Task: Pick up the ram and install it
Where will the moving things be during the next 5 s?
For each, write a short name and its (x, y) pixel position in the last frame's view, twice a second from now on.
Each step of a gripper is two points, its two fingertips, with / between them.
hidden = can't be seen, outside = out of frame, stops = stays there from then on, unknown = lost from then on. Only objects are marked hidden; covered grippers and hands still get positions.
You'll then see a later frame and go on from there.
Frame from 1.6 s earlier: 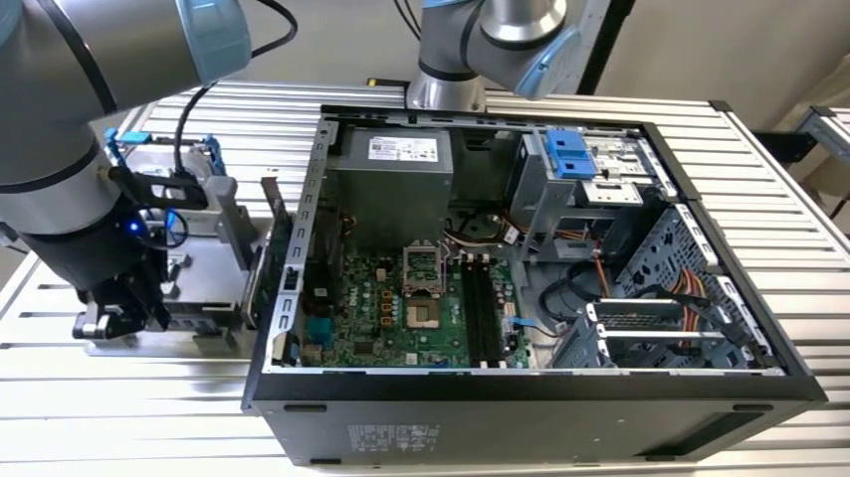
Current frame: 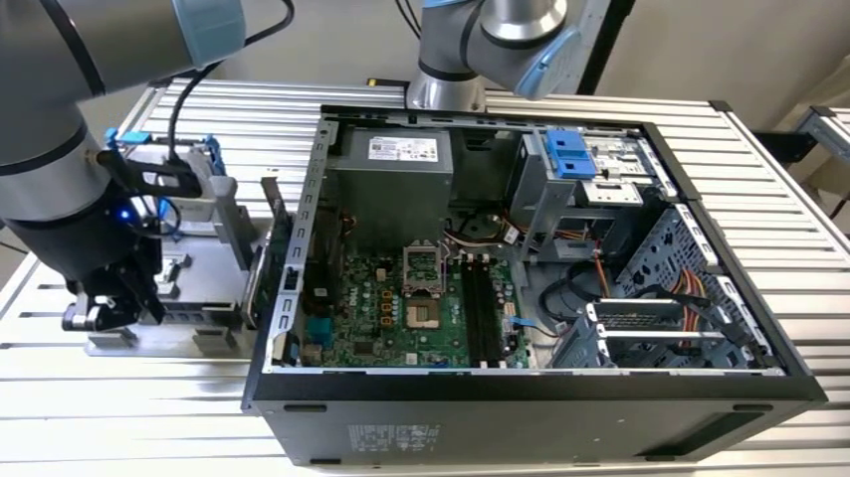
RAM stick: (143, 317) (142, 315) (141, 314) (140, 312) (139, 310) (138, 307) (137, 306) (135, 305) stops
gripper: (151, 319)/(151, 319) (150, 317)/(150, 317) (149, 315)/(149, 315) (147, 313)/(147, 313) (146, 311)/(146, 311) (144, 309)/(144, 309) (143, 307)/(143, 307) (141, 305)/(141, 305) (140, 303)/(140, 303) stops

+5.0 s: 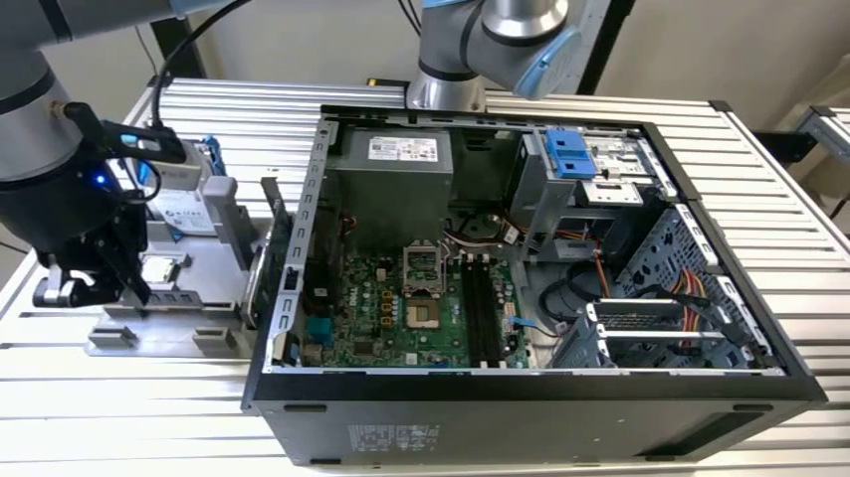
RAM stick: (131, 299) (130, 297) (129, 295) (128, 293) (126, 291) (124, 289) (123, 287) (121, 285) (120, 283) stops
gripper: (137, 299)/(137, 299) (135, 297)/(135, 297) (134, 296)/(134, 296) (132, 294)/(132, 294) (131, 292)/(131, 292) (129, 290)/(129, 290) (128, 287)/(128, 287) (126, 285)/(126, 285) (124, 283)/(124, 283) stops

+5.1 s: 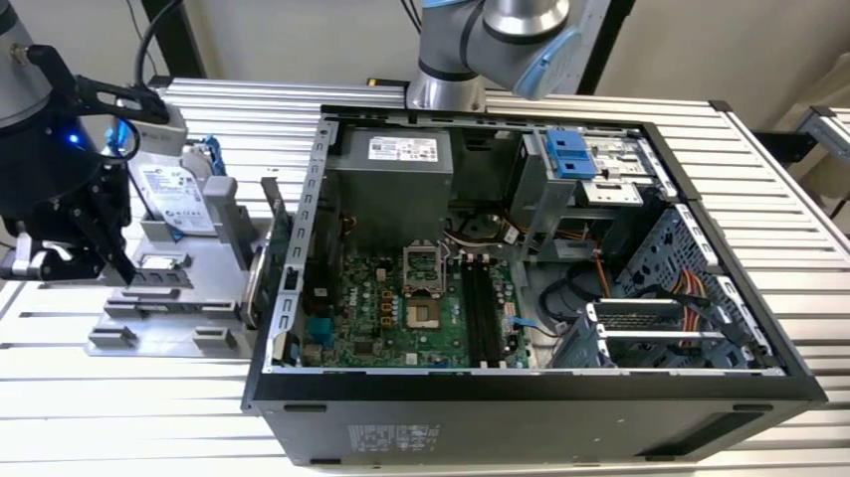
RAM stick: (117, 277) (115, 275) (113, 273) (112, 270) (110, 268) (108, 266) (106, 263) (104, 261) (102, 260) stops
gripper: (121, 278)/(121, 278) (119, 276)/(119, 276) (117, 274)/(117, 274) (115, 271)/(115, 271) (114, 269)/(114, 269) (112, 266)/(112, 266) (110, 264)/(110, 264) (109, 262)/(109, 262) stops

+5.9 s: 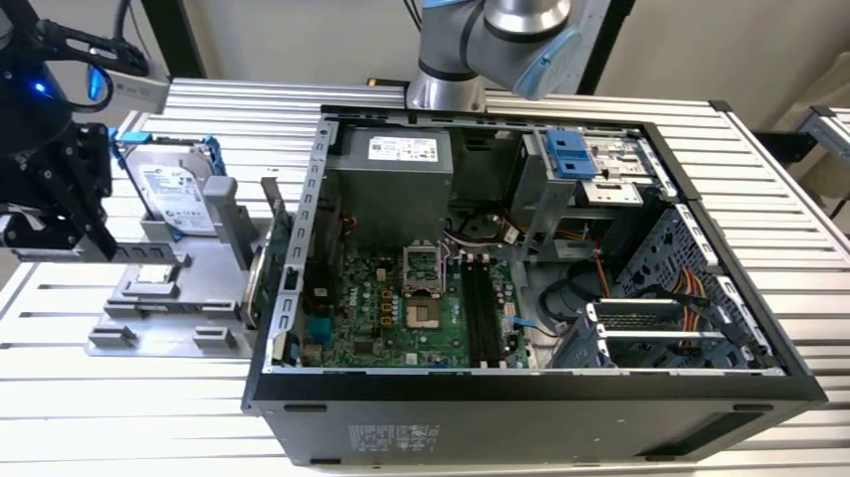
RAM stick: (96, 252) (93, 249) (90, 246) (88, 244) (85, 242) (83, 240) (82, 238) (80, 236) (78, 234) stops
gripper: (102, 253)/(102, 253) (100, 250)/(100, 250) (97, 247)/(97, 247) (95, 244)/(95, 244) (93, 242)/(93, 242) (92, 239)/(92, 239) (90, 237)/(90, 237) (89, 236)/(89, 236) (88, 234)/(88, 234) stops

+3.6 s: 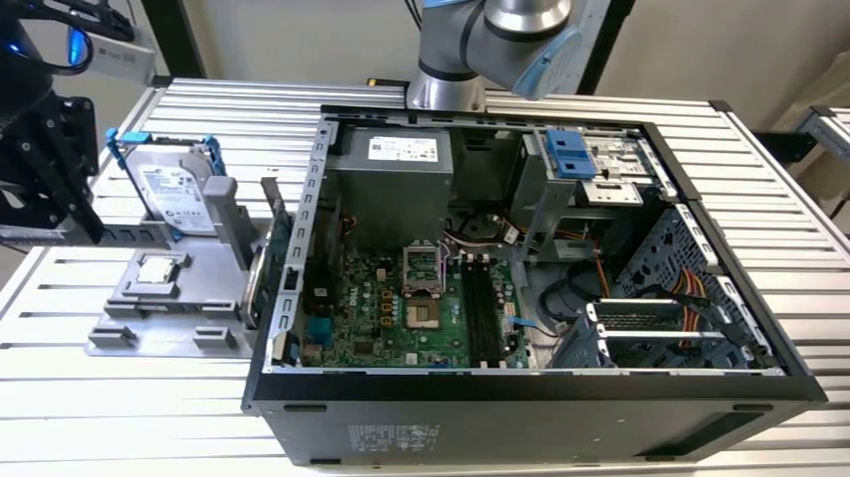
RAM stick: (80, 236) (78, 234) (76, 232) (74, 230) (73, 228) (71, 226) (69, 224) stops
gripper: (89, 236)/(89, 236) (87, 234)/(87, 234) (86, 232)/(86, 232) (84, 230)/(84, 230) (83, 228)/(83, 228) (82, 226)/(82, 226) (80, 224)/(80, 224) stops

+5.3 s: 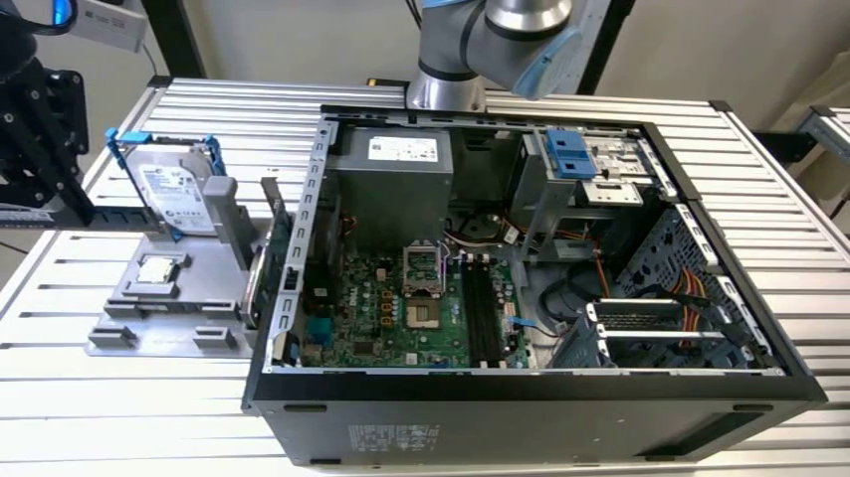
RAM stick: (69, 219) (79, 219) (89, 219) (100, 219) (109, 218) (118, 218) (127, 218) (135, 218) (145, 217) (154, 217) (159, 217)
gripper: (79, 218)/(79, 218) (88, 218)/(88, 218) (98, 218)/(98, 218) (109, 219)/(109, 219) (119, 219)/(119, 219) (129, 219)/(129, 219) (139, 219)/(139, 219) (148, 219)/(148, 219) (158, 219)/(158, 219) (167, 219)/(167, 219) (170, 219)/(170, 219)

